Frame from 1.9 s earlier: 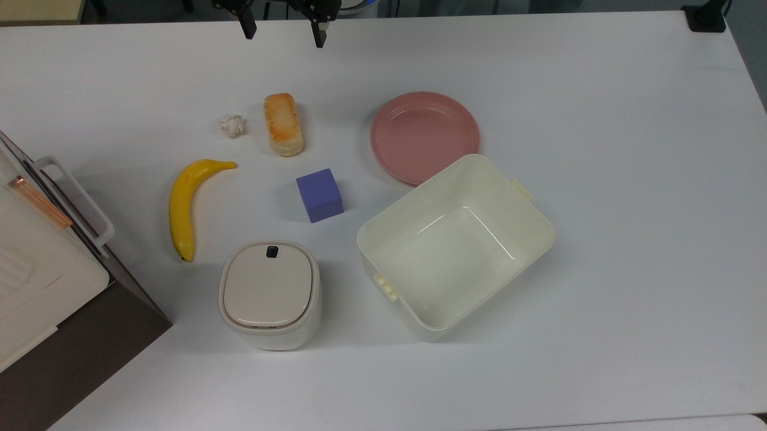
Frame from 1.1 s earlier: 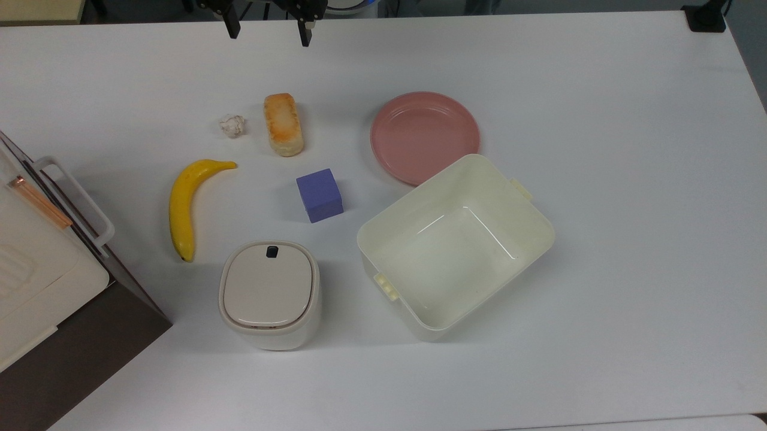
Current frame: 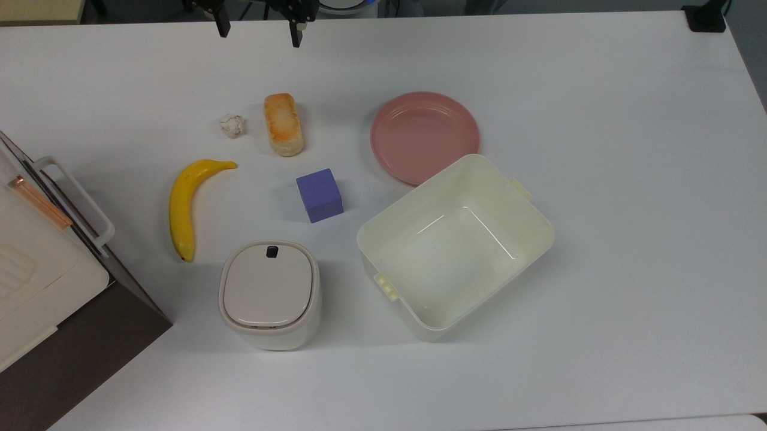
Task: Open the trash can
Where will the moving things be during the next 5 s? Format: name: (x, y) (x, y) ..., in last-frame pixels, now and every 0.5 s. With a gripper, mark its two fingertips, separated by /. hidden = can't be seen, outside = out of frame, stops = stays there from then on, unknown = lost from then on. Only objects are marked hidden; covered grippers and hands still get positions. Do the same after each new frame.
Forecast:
gripper: (230, 38)/(295, 46) (230, 39)/(295, 46) (231, 41)/(296, 48) (231, 41)/(296, 47) (236, 53)/(291, 58) (263, 128)/(267, 128) (262, 193)/(263, 193) (260, 221)/(261, 221) (261, 251)/(262, 251) (245, 252)/(246, 252) (253, 256)/(254, 256)

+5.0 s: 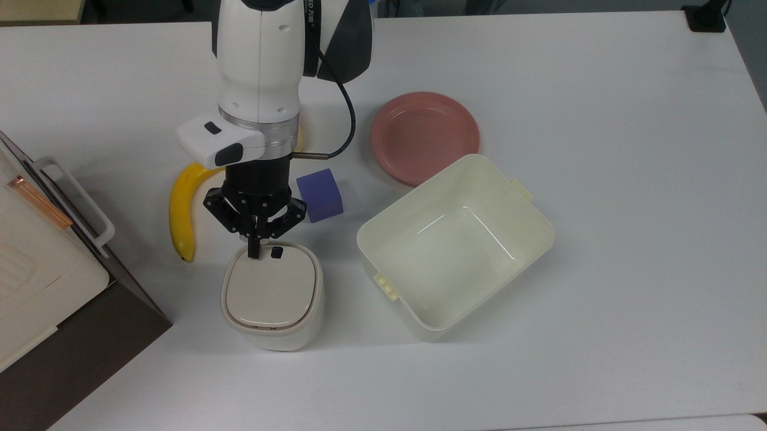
gripper: (254, 256)/(254, 256) (268, 257)/(269, 258) (279, 267)/(280, 267) (277, 270)/(278, 270) (277, 272)/(278, 272) (273, 270)/(274, 270) (248, 253)/(262, 257) (247, 172)/(262, 176) (251, 52)/(275, 55) outside outside

